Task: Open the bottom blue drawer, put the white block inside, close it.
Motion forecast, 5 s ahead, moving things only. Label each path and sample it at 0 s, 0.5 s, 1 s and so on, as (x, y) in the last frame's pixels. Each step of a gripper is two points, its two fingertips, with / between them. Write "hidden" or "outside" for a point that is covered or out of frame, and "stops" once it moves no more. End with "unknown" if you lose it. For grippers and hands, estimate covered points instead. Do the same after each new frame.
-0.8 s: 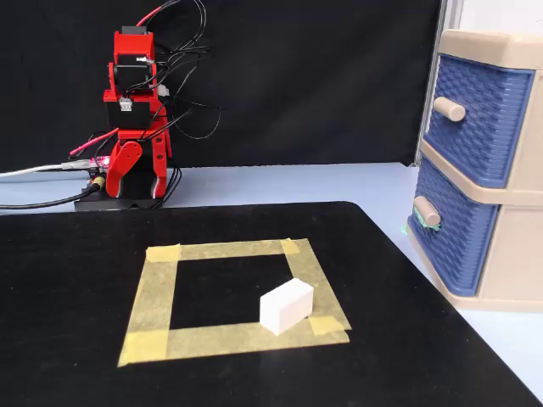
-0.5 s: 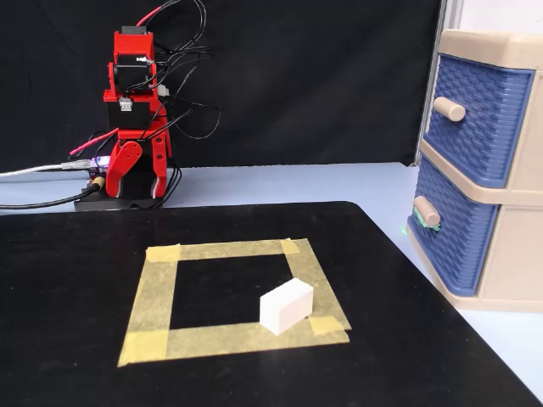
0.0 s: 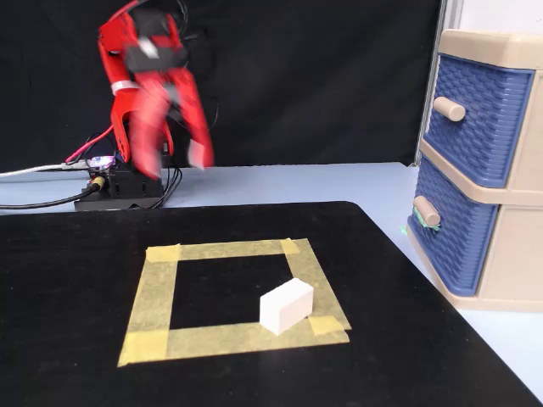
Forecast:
white block: (286, 306) (286, 306) (286, 306) (286, 306) (286, 306) (286, 306) (286, 306) (286, 306) (274, 301) (299, 111) hidden
blue drawer with green-marked handle: (487, 224) (487, 224) (487, 224) (487, 224) (455, 221) (434, 220) (422, 220) stops
red robot gripper: (153, 177)/(204, 166) (328, 226)/(343, 182) (374, 230)/(385, 188) (419, 235)/(427, 194) (381, 224)/(389, 194) (303, 214)/(324, 178) (260, 233)/(295, 209) (261, 286)/(307, 291) (252, 309)/(288, 318) (275, 135)/(323, 117) (339, 153)/(386, 129)

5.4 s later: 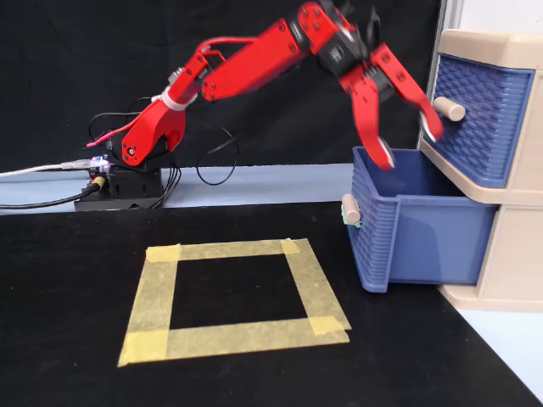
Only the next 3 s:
blue drawer with green-marked handle: (422, 220) (422, 220) (466, 222) (481, 223) stops
red robot gripper: (391, 167)/(436, 139) (306, 178)/(352, 171) (372, 198)/(418, 178) (293, 173)/(339, 161) (167, 138)/(215, 141) (132, 180)/(177, 180) (111, 205)/(154, 203)

